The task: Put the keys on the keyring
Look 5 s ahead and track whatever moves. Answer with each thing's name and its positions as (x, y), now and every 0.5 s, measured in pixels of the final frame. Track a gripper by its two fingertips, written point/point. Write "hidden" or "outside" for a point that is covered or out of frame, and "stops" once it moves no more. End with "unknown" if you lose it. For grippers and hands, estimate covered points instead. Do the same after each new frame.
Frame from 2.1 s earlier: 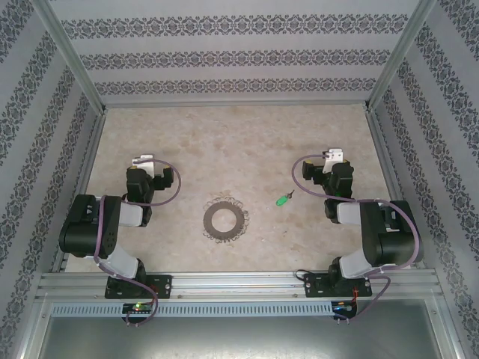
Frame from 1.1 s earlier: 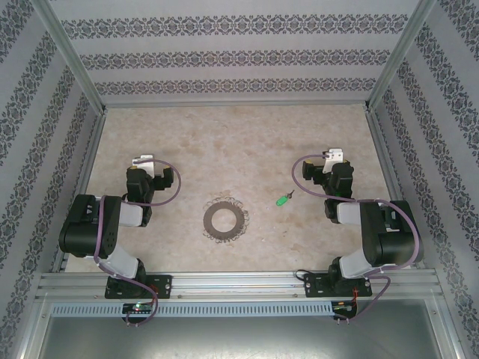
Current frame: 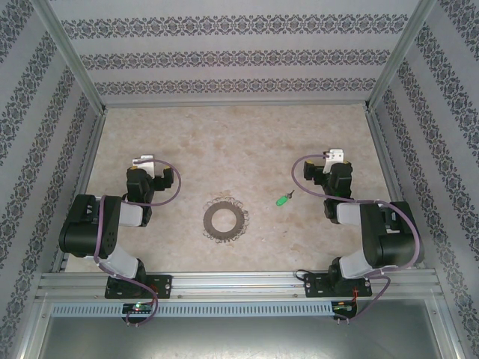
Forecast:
robot's left gripper: (141, 167)/(166, 167) (141, 152)/(168, 151) (188, 167)/(209, 170) (208, 194)/(221, 196) stops
robot's right gripper: (311, 161)/(337, 161) (291, 156)/(319, 150) (264, 186)/(285, 177) (251, 203)/(265, 196) (247, 211)/(257, 205) (246, 218)/(254, 214) (246, 219)/(252, 216) (246, 221)/(251, 218) (246, 221)/(249, 219) stops

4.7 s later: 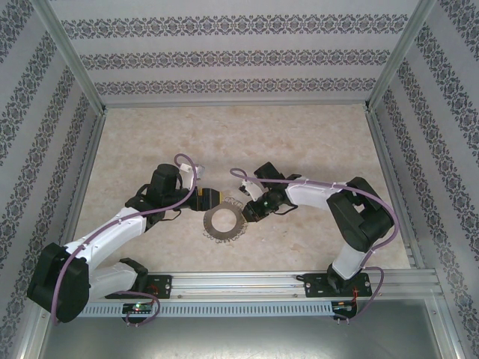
metal ring disc with keyrings: (225, 220) (225, 221) (235, 218) (234, 217) (233, 217) (234, 219) (234, 221) (233, 222) (233, 223) (233, 224) (234, 227)
robot's left gripper: (211, 194)/(222, 197) (211, 193)/(222, 196) (210, 188)/(216, 192) (218, 202)/(222, 213) (226, 205)/(228, 215) (229, 205)/(230, 213) (232, 209)/(232, 212) (231, 212)/(231, 213) stops
robot's right gripper: (244, 219)/(246, 218) (245, 217)/(245, 217) (234, 206)/(234, 206) (231, 203)/(231, 203) (235, 209)/(235, 209) (235, 209)/(235, 209) (234, 210)/(234, 210) (239, 213)/(239, 202) (239, 217)/(239, 211) stops

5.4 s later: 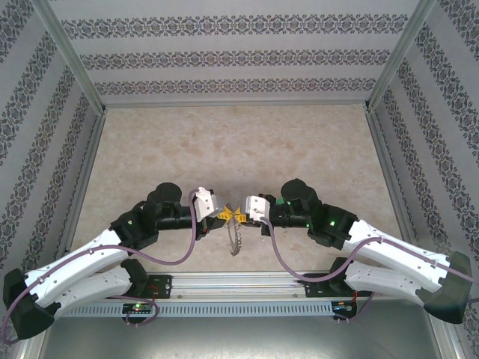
metal ring disc with keyrings: (234, 229) (235, 231) (234, 233) (231, 236) (232, 237) (234, 238) (234, 241) (238, 229) (236, 219) (228, 220) (225, 224)
robot's left gripper: (232, 215)/(232, 216) (230, 211)/(231, 218) (231, 209)/(233, 217) (234, 211)/(234, 215) (237, 213)/(237, 218) (236, 213)/(237, 218) (237, 215)/(237, 217) (234, 216)/(234, 217) (227, 208)/(227, 209) (224, 209)/(224, 209) (223, 213)/(223, 213)
robot's right gripper: (236, 216)/(236, 215) (238, 215)/(238, 215) (238, 216)/(238, 216) (237, 216)/(237, 216) (238, 217)/(238, 217) (239, 217)/(239, 217) (240, 217)/(240, 217) (242, 216)/(245, 202) (273, 174)/(282, 169) (283, 194)/(298, 195) (283, 190)/(296, 189)

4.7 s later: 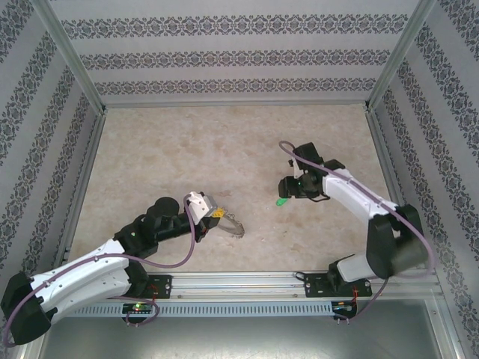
key with green tag: (284, 198) (284, 198) (284, 198) (285, 198) (285, 199) (285, 199) (285, 199) (282, 198) (276, 201) (268, 208) (260, 215)
robot's right gripper: (284, 193)/(299, 193) (286, 196)/(298, 194) (282, 195)/(293, 193) (286, 196)/(291, 194) (287, 196)/(295, 194) (288, 199)/(294, 197) (290, 199)/(293, 198) (292, 198)/(292, 198) (273, 189)/(273, 189) (262, 213)/(262, 213) (260, 213)/(263, 211)

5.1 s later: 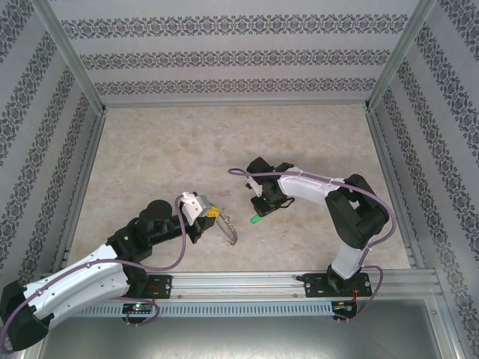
metal ring disc with keyrings: (225, 225) (225, 224) (225, 224) (225, 224) (225, 224) (225, 223) (225, 228) (225, 234) stops
key with green tag: (258, 216) (258, 216) (258, 216) (258, 216) (258, 216) (246, 217) (240, 221) (237, 225) (234, 228) stops
robot's left gripper: (219, 212)/(219, 213) (219, 212)/(219, 213) (218, 212)/(219, 212) (218, 212)/(219, 212) (218, 212)/(219, 212) (218, 211)/(218, 212) (222, 218)/(222, 219) (224, 226)/(225, 226) stops
robot's right gripper: (261, 212)/(265, 210) (258, 213)/(263, 211) (260, 213)/(264, 211) (261, 213)/(263, 212) (262, 213)/(262, 213) (253, 206)/(253, 206) (244, 221)/(244, 221) (241, 226)/(241, 226) (235, 227)/(235, 227) stops

